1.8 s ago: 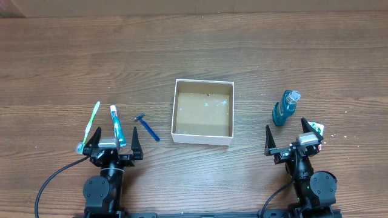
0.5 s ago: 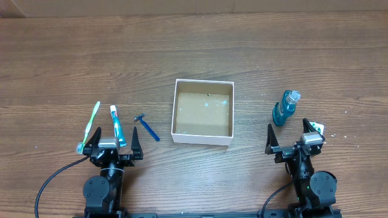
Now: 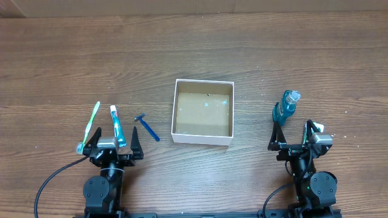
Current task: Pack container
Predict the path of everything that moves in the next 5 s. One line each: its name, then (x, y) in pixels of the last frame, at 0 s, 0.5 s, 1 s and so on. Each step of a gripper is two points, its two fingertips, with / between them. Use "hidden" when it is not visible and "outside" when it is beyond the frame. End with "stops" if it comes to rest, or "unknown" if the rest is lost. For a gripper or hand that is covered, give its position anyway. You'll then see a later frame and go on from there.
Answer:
blue mouthwash bottle: (286, 108) (286, 108) (286, 108) (286, 108) (286, 108) (286, 108) (286, 108) (278, 93) (230, 91) (193, 96) (188, 96)
robot's left gripper: (101, 129)/(134, 128) (99, 129)/(133, 127) (92, 114)/(128, 111) (96, 116)/(131, 113) stops
robot's right gripper: (277, 121)/(307, 122) (280, 108)/(311, 112) (277, 76)/(312, 80) (275, 81)/(309, 84) (276, 94)/(306, 100) (275, 100)/(300, 105) (281, 102)/(293, 104) (282, 98)/(292, 100) (222, 80)/(233, 79) (187, 88)/(198, 88) (180, 92)/(202, 91)

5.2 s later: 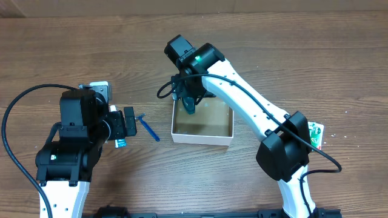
green soap packet: (313, 136) (313, 136) (313, 136) (313, 136) (313, 136) (315, 130) (319, 119) (251, 87) (217, 102) (217, 106) (219, 108)
robot's right gripper: (181, 94)/(205, 91) (292, 50)/(329, 68) (323, 102)/(354, 125) (306, 123)/(332, 139) (299, 134)/(325, 149) (307, 138)/(320, 145) (312, 114)/(325, 121) (225, 85)/(240, 85) (212, 102)/(225, 102) (207, 103)/(226, 103) (232, 57)/(266, 62)

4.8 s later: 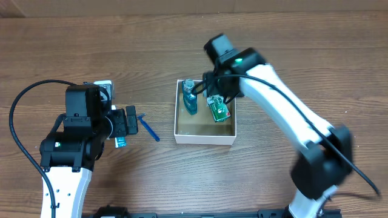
blue razor: (147, 127) (147, 127) (147, 127) (148, 128) (148, 130) hidden hidden hidden (204, 125) stops
robot's left gripper: (99, 118)/(134, 114) (102, 121)/(135, 116) (130, 133)/(156, 122) (142, 137)/(157, 129) (149, 135)/(150, 134) (162, 99)/(163, 99) (201, 120)/(202, 121) (185, 111)/(204, 126) (104, 103)/(139, 98) (107, 134)/(133, 124) (120, 129)/(122, 128)
robot's right gripper: (209, 89)/(230, 89) (294, 73)/(328, 88) (296, 103)/(327, 120) stops

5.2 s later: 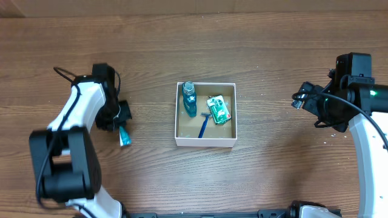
teal toothpaste tube: (121, 126) hidden hidden hidden (199, 124) (199, 124) (199, 124) (199, 124) (199, 124) hidden (199, 124)
green toothbrush: hidden (89, 128) (89, 128) (89, 128) (89, 128) (89, 128) (91, 128) (99, 128) hidden hidden (194, 119)
robot's left gripper: (121, 125)/(123, 125) (189, 105)/(190, 106) (197, 115)/(198, 116) (191, 113)/(200, 126) (107, 89)/(139, 90) (74, 128)/(100, 118) (89, 129)/(107, 123) (100, 130)/(101, 129) (142, 89)/(144, 89) (207, 113)/(208, 115) (196, 114)/(205, 125)

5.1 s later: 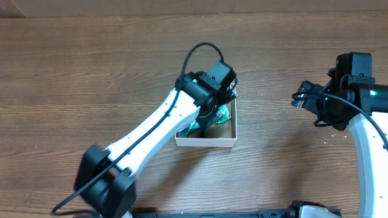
robot's left gripper: (199, 108)/(208, 119) (103, 75)/(137, 74) (87, 79)/(122, 71) (81, 122)/(119, 113) (80, 160)/(117, 150) (81, 167)/(118, 157) (81, 167)/(118, 158) (81, 167)/(118, 157) (81, 168)/(118, 157) (86, 160)/(121, 152) (100, 124)/(135, 125)
robot's right gripper: (295, 100)/(325, 116) (260, 82)/(291, 86) (251, 72)/(281, 75) (274, 80)/(309, 84) (282, 131)/(316, 135) (283, 134)/(317, 138) (284, 124)/(316, 126) (276, 122)/(307, 122) stops

